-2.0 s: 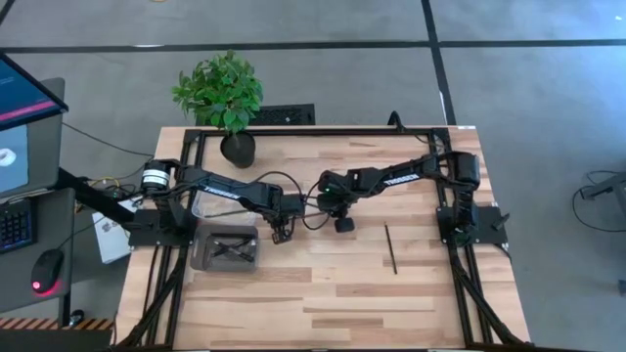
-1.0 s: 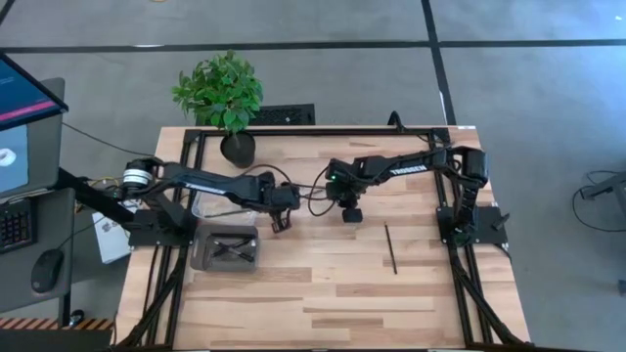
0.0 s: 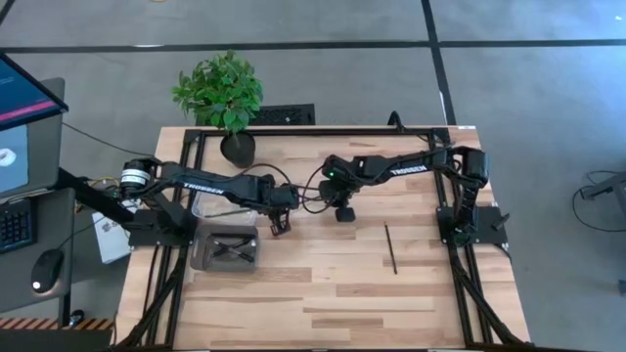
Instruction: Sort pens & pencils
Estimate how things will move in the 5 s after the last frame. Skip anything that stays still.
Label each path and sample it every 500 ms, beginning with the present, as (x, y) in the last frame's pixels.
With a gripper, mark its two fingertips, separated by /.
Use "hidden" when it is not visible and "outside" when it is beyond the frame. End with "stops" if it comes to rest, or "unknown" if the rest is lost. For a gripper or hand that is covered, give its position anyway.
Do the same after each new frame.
brown pencil: (314, 199) (314, 199) (314, 199) (314, 200) (314, 200) (314, 200) (314, 200) (297, 193) (284, 196) (274, 198) (270, 198)
robot's left gripper: (282, 208)/(282, 208) (282, 208)/(282, 208) (282, 208)/(282, 208) (283, 208)/(283, 208) (284, 208)/(284, 208) (287, 207)/(287, 207) (287, 206)/(287, 206) (277, 188)/(277, 188) (269, 187)/(269, 187) (269, 202)/(270, 209) (268, 195)/(271, 206)
robot's right gripper: (325, 206)/(324, 202) (320, 215)/(316, 201) (308, 209)/(304, 194) (304, 209)/(300, 194) (303, 203)/(302, 198) (303, 204)/(302, 199) (304, 202)/(303, 200) (302, 190)/(302, 188) (287, 182)/(287, 180) (271, 201)/(271, 199) (267, 203)/(267, 201)

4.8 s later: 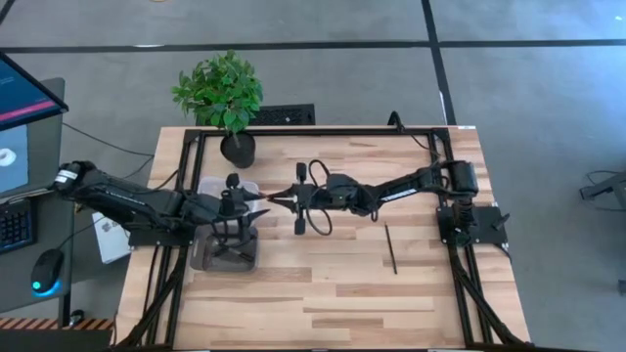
brown pencil: (270, 198) (270, 198) (269, 198) (269, 198) (261, 198) (251, 197) (234, 198) (223, 203) (225, 204) stops
robot's left gripper: (268, 197)/(270, 208) (270, 197)/(272, 208) (278, 195)/(281, 207) (282, 197)/(283, 201) (282, 197)/(282, 198) (280, 196)/(280, 196) (257, 195)/(257, 196) (211, 204)/(211, 204) (198, 209)/(198, 210) (200, 205)/(200, 206) (207, 205)/(208, 209)
robot's right gripper: (268, 200)/(268, 198) (267, 202)/(267, 200) (266, 201)/(266, 199) (266, 201)/(266, 199) (266, 202)/(266, 198) (266, 203)/(266, 198) (269, 211)/(269, 200) (281, 212)/(282, 202) (284, 212)/(285, 203) stops

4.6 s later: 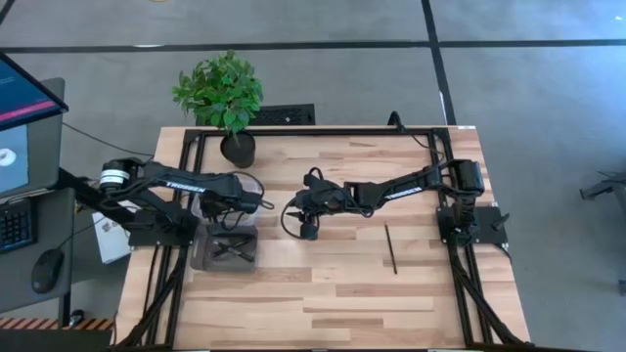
dark pencil: (391, 249) (391, 249) (391, 249) (391, 249) (391, 249) (391, 249) (391, 249) (391, 249) (389, 249) (372, 233) (359, 172)
robot's left gripper: (204, 207)/(204, 207) (207, 205)/(208, 209) (217, 192)/(218, 196) (273, 192)/(274, 196) (300, 211)/(299, 215) (314, 223)/(313, 227) (314, 224)/(313, 228) (313, 225)/(312, 229) (311, 225)/(310, 229) (305, 228)/(304, 232) (299, 229)/(298, 233)
robot's right gripper: (286, 214)/(286, 206) (287, 214)/(287, 206) (304, 207)/(305, 199) (349, 221)/(353, 215) (374, 252)/(385, 243) (389, 267)/(404, 260) (383, 273)/(398, 269) (384, 273)/(396, 271) (386, 273)/(392, 271) (387, 268)/(388, 267) (386, 262)/(387, 261)

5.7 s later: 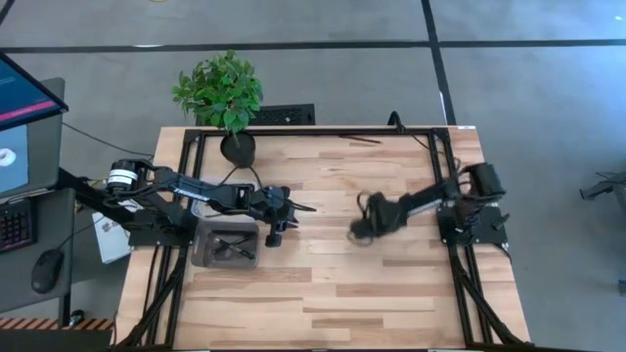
robot's left gripper: (299, 223)/(298, 226) (302, 217)/(301, 221) (305, 202)/(305, 206) (305, 184)/(305, 188) (300, 169)/(301, 172) (300, 169)/(301, 172) (308, 160)/(309, 164) (312, 161)/(312, 164) (318, 153)/(319, 156) stops
robot's right gripper: (387, 214)/(387, 214) (379, 169)/(379, 168) (388, 143)/(390, 142) (383, 144)/(391, 137) (372, 134)/(382, 125) (371, 131)/(381, 122) (370, 136)/(378, 127) (371, 140)/(377, 130) (377, 141)/(383, 132) (378, 145)/(384, 135) (375, 149)/(381, 140)

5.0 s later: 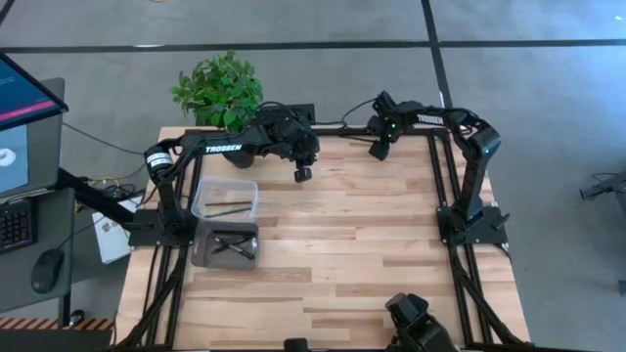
dark pencil: (359, 139) (359, 140) (357, 140) (357, 141) (354, 146) (345, 167) (329, 188) (325, 192) stops
robot's left gripper: (316, 156)/(316, 159) (313, 152)/(313, 155) (312, 150)/(312, 153) (309, 152)/(310, 156) (308, 153)/(309, 157) (306, 155)/(307, 159) (300, 180)/(300, 183) (298, 176)/(299, 179) (301, 172)/(301, 175) (301, 171)/(301, 175) (302, 165)/(303, 176)
robot's right gripper: (375, 149)/(381, 140) (376, 148)/(379, 142) (376, 146)/(377, 143) (375, 149)/(376, 147) (374, 156)/(374, 155) (363, 172)/(363, 172) (339, 194)/(339, 194) stops

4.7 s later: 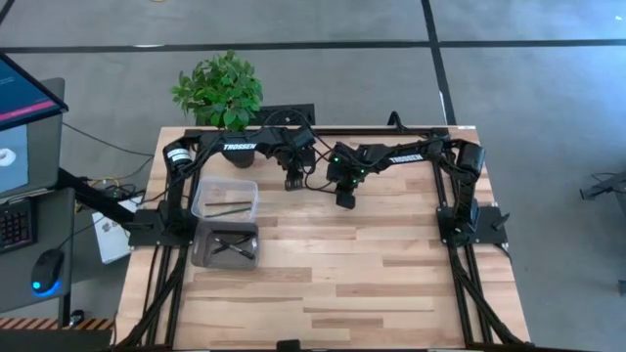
dark pencil: (325, 192) (325, 192) (325, 192) (325, 192) (325, 192) (324, 191) (323, 188) (321, 184) (306, 171) (265, 178) (243, 183)
robot's left gripper: (300, 169)/(301, 178) (305, 162)/(306, 174) (299, 176)/(298, 187) (296, 177)/(297, 189) (297, 182)/(296, 192) (296, 184)/(295, 189) (295, 186)/(295, 186) (294, 181)/(294, 182) (285, 173)/(285, 173) (244, 180)/(244, 180) (215, 196)/(215, 196)
robot's right gripper: (338, 195)/(338, 195) (338, 195)/(338, 194) (337, 195)/(337, 194) (337, 195)/(337, 194) (337, 195)/(337, 194) (336, 195)/(336, 194) (334, 193)/(334, 192) (335, 189)/(336, 183) (349, 198)/(350, 186) (352, 199)/(355, 188) (345, 198)/(349, 188)

